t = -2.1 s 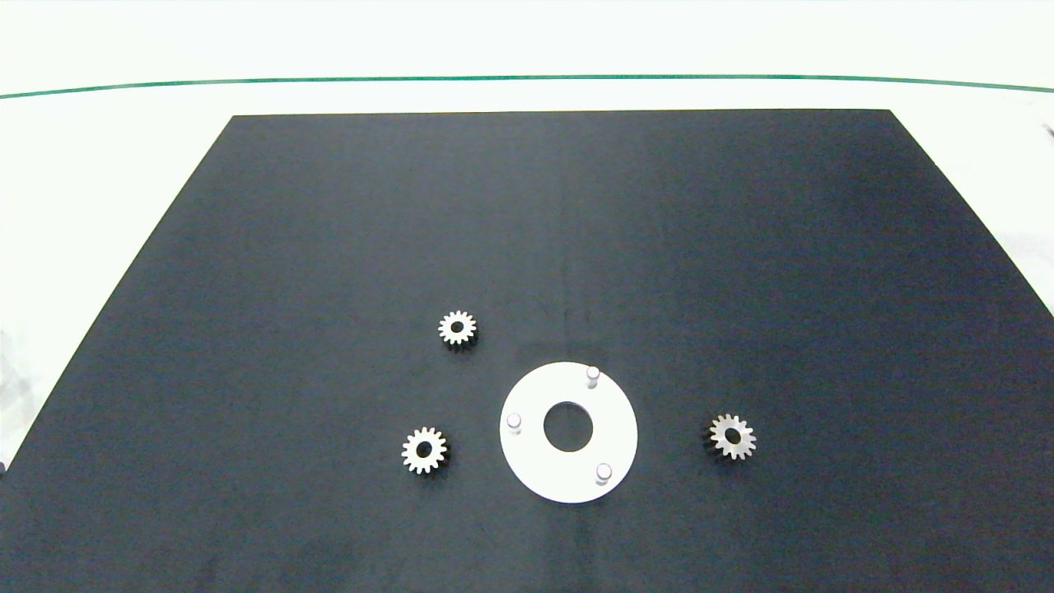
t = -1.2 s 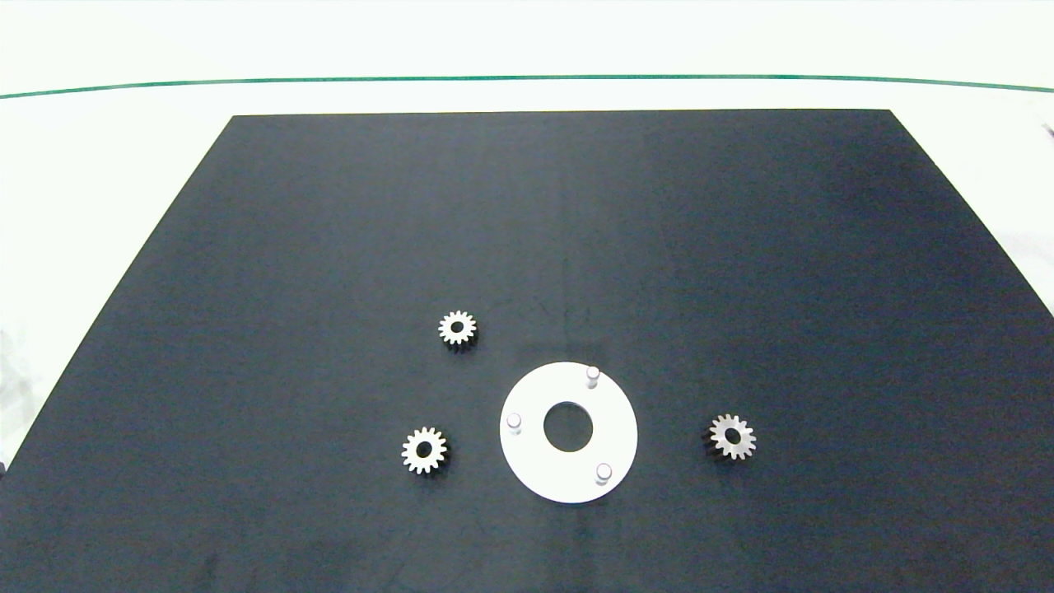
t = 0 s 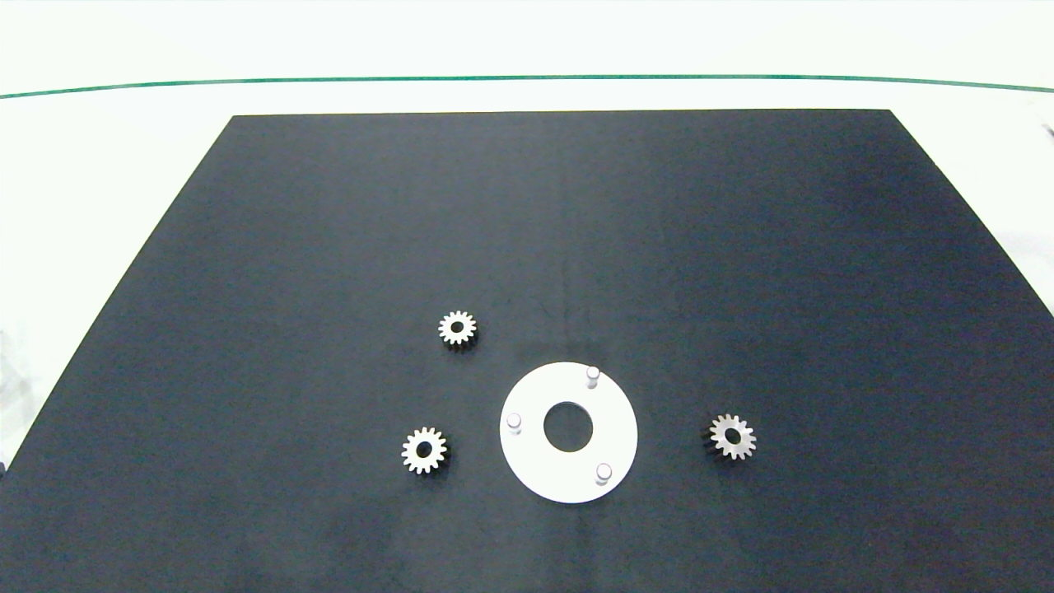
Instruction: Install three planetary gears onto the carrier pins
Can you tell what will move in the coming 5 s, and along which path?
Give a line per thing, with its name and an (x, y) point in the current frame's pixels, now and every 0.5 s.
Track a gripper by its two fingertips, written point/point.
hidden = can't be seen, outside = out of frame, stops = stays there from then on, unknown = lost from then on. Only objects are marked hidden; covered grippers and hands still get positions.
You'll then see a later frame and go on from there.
robot's left gripper: outside outside outside outside/(112, 422) outside/(124, 426) outside/(115, 437) outside/(109, 433) outside/(109, 447) outside/(105, 445) stops
robot's right gripper: outside outside outside (1008, 558)/outside (872, 489)/(934, 403) (792, 456)/(840, 374) (741, 457)/(783, 377) (712, 469)/(750, 390) (702, 464)/(733, 399) (711, 458)/(736, 407) (719, 456)/(738, 417)

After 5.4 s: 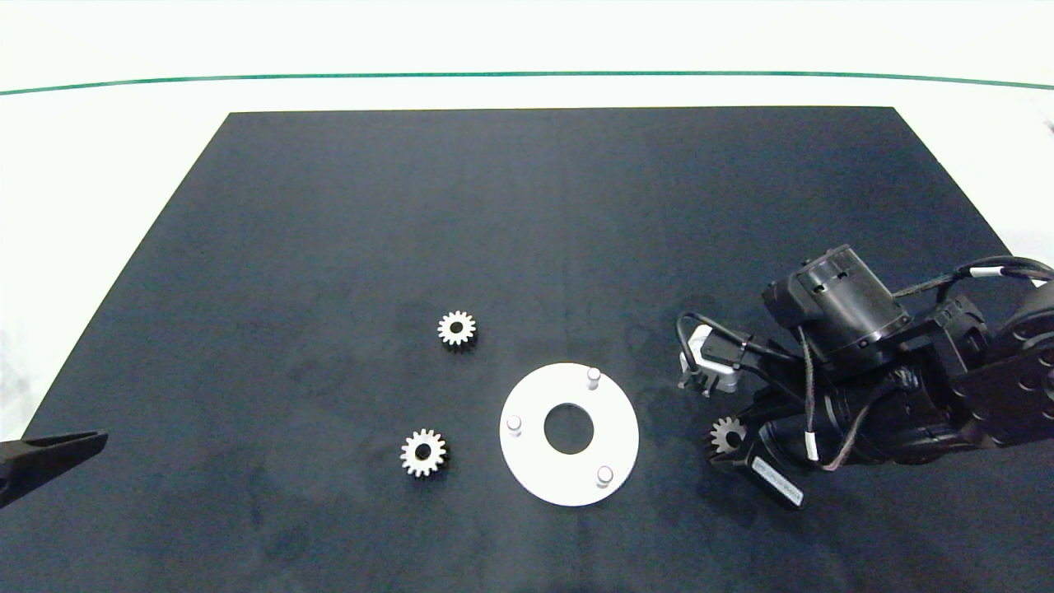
small metal gear: (730, 440) (727, 437) (692, 439) (633, 454) (612, 462) (611, 467) (609, 471) (602, 468) (608, 478) stops
robot's left gripper: outside/(96, 439) outside/(92, 439) outside/(91, 437) outside/(79, 431) outside/(77, 431) outside/(78, 433) outside/(78, 433) outside/(78, 433) outside/(78, 433) outside/(72, 406) (4, 367)/(138, 405)
robot's right gripper: (719, 452)/(733, 423) (721, 445)/(729, 428) (686, 441)/(692, 424) (615, 454)/(621, 437) (601, 466)/(607, 448) (608, 473)/(614, 455) (603, 475)/(608, 457) (598, 470)/(603, 453) (594, 530)/(627, 420) (608, 503)/(652, 394) (814, 454)/(875, 342)

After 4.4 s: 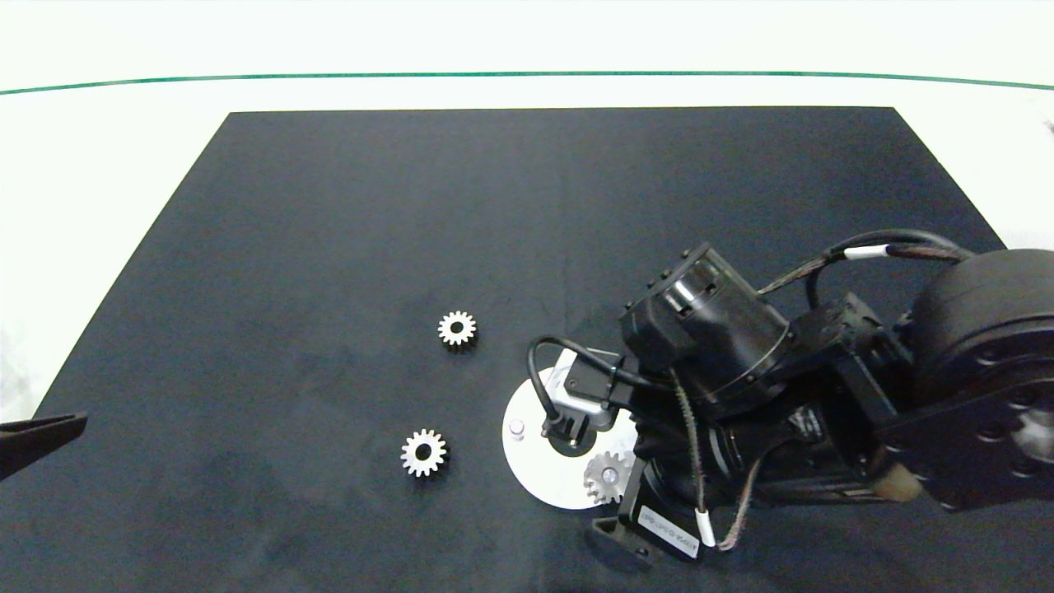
robot's left gripper: outside/(74, 420) outside/(126, 404) (85, 361)/(202, 413) (248, 365)/(344, 430) (302, 430)/(387, 500) (339, 432)/(420, 505) (373, 428)/(450, 501) (403, 426)/(478, 499) (389, 421)/(459, 493) (384, 415)/(454, 486) (392, 417)/(462, 489)
robot's right gripper: (600, 517)/(639, 407) (758, 451)/(817, 341) (988, 447)/outside (1031, 456)/outside (1021, 470)/outside (1024, 476)/outside (1029, 478)/outside (1033, 462)/outside (1034, 467)/outside (1028, 471)/outside (1021, 475)/outside

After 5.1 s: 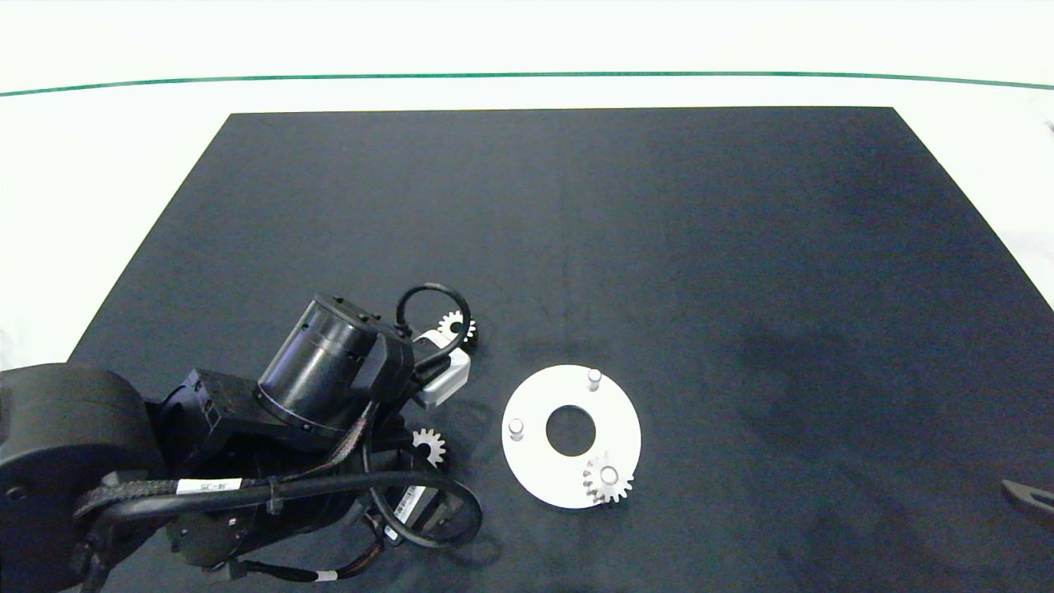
small metal gear: (425, 453) (425, 453) (425, 453) (425, 453) (426, 453) (427, 452) (425, 449) (438, 418) (474, 406) (503, 407) (512, 409)
robot's left gripper: (394, 418)/(463, 492) (411, 424)/(474, 493) (414, 432)/(466, 488) (413, 433)/(453, 479) (417, 441)/(447, 474) (423, 440)/(444, 462) (424, 444)/(435, 455) (436, 409)/(444, 417) (469, 406)/(478, 414) (507, 405)/(515, 414) (515, 404)/(524, 412)

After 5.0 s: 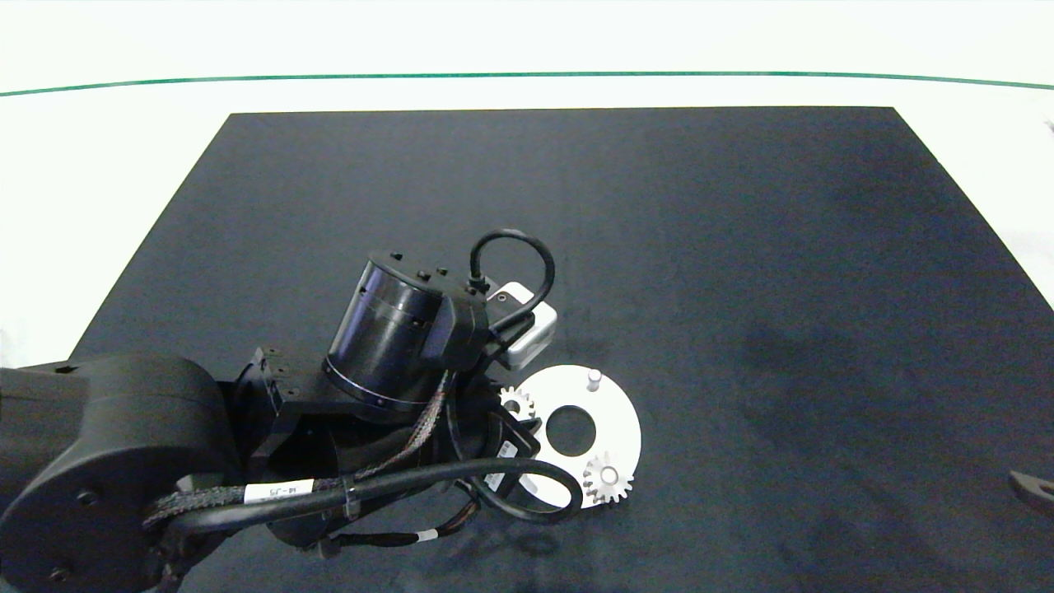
small metal gear: (512, 409) (515, 409) (514, 415) (518, 416) hidden hidden (517, 430) stops
robot's left gripper: (515, 404)/(524, 412) (519, 403)/(527, 412) (517, 410)/(525, 419) (521, 409)/(530, 417) (519, 415)/(527, 423) (488, 385)/(562, 459) (482, 334)/(564, 397) (416, 285)/(493, 322) (422, 294)/(497, 333) (442, 304)/(516, 343) (439, 307)/(511, 345)
robot's right gripper: (1026, 466)/outside (1024, 470)/outside (1029, 469)/outside (1038, 464)/outside (1039, 464)/outside (1041, 465)/outside (1041, 465)/outside (1046, 465)/outside (1049, 466)/outside outside outside

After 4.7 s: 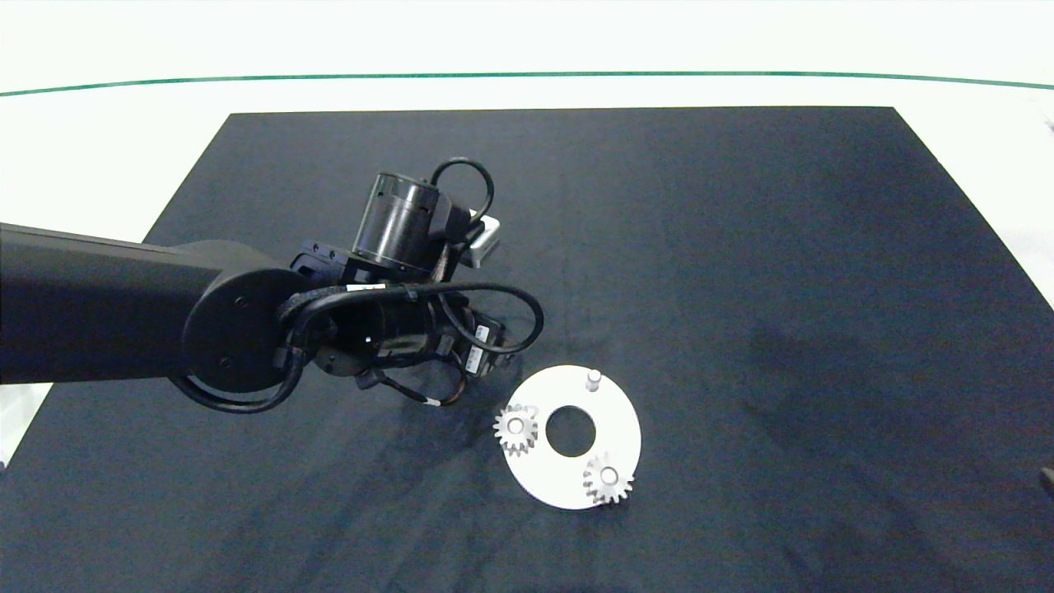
small metal gear: hidden hidden hidden hidden (459, 329) (468, 329) (473, 327) (494, 342) (530, 360) (565, 364) (589, 357)
robot's left gripper: (443, 306)/(516, 345) (435, 309)/(507, 346) (440, 315)/(503, 348) (445, 319)/(498, 347) (453, 324)/(493, 346) (460, 331)/(489, 347) (464, 329)/(483, 339) (483, 347)/(494, 354) (524, 358)/(535, 367) (560, 371)/(573, 381) (583, 361)/(594, 371)
robot's right gripper: outside outside outside outside outside outside (1046, 468)/outside (1029, 471)/outside outside outside outside

